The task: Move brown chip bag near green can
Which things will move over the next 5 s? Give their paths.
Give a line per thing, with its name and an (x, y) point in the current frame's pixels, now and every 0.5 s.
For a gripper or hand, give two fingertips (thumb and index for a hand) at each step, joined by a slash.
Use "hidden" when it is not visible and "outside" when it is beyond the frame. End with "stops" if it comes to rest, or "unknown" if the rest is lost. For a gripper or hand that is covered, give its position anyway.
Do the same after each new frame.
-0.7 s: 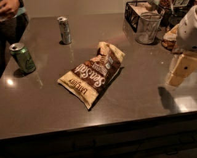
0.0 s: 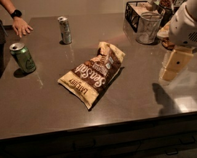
brown chip bag: (93, 74) (93, 74) (93, 74) (93, 74) (93, 74) (92, 76) (91, 77) (87, 73) (82, 64) (76, 58) (68, 59)
robot gripper: (163, 83)/(158, 36) (148, 74)/(143, 32) (139, 70)/(131, 31) (132, 68)/(120, 32) (122, 67)/(110, 33) (116, 65)/(107, 42) (109, 64)/(104, 52) (103, 58)/(101, 52) (96, 50)/(95, 44) (89, 44)/(88, 39) (82, 44)/(81, 38)
human hand: (17, 35)/(21, 37) (15, 38)/(21, 36) (21, 31)/(30, 28) (28, 23)/(39, 21) (28, 22)/(38, 21) (18, 23)/(26, 23) (8, 24)/(13, 25) (2, 18)/(4, 20) (1, 25)/(4, 25) (2, 34)/(7, 33) (3, 31)/(7, 31)

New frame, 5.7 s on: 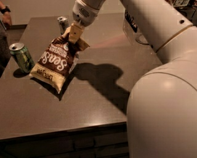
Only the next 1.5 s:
brown chip bag: (58, 60) (54, 63) (51, 65) (49, 66)
robot gripper: (71, 44)/(71, 38) (67, 46)/(66, 41) (63, 49)/(60, 39) (62, 51)/(55, 37)
human hand: (5, 26)/(8, 28) (1, 23)/(4, 23) (6, 26)/(9, 27) (11, 30)/(15, 34)

